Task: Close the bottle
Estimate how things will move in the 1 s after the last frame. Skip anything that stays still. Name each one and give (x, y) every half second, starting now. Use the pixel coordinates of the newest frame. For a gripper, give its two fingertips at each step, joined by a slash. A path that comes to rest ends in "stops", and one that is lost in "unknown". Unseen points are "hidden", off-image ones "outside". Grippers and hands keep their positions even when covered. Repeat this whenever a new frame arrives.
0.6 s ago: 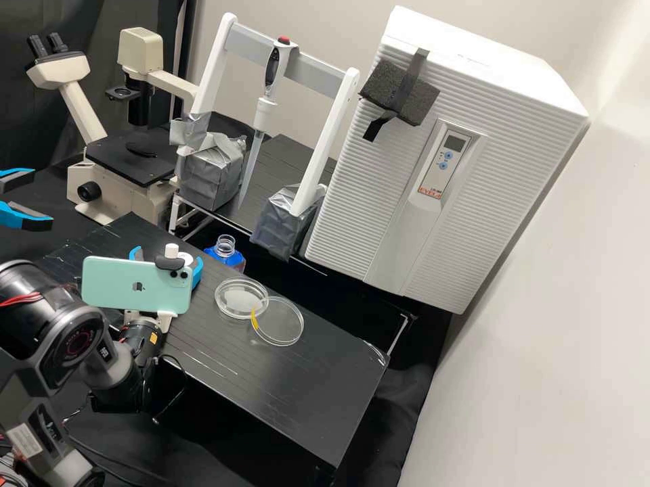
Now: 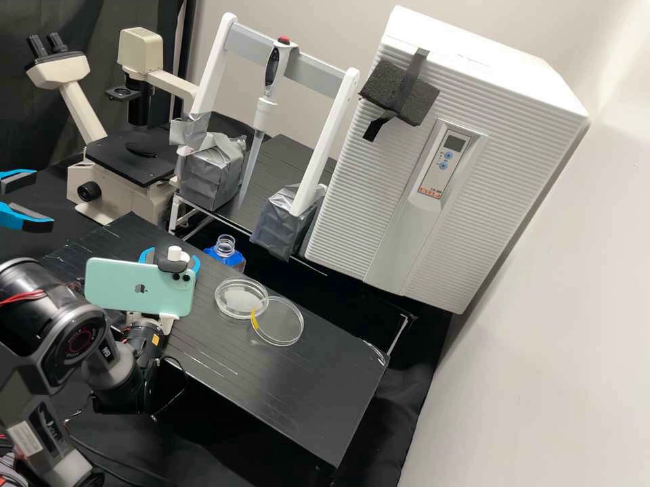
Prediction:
robot's right gripper: (186, 260)/(160, 256) (186, 260)/(160, 256) (203, 234)/(176, 229)

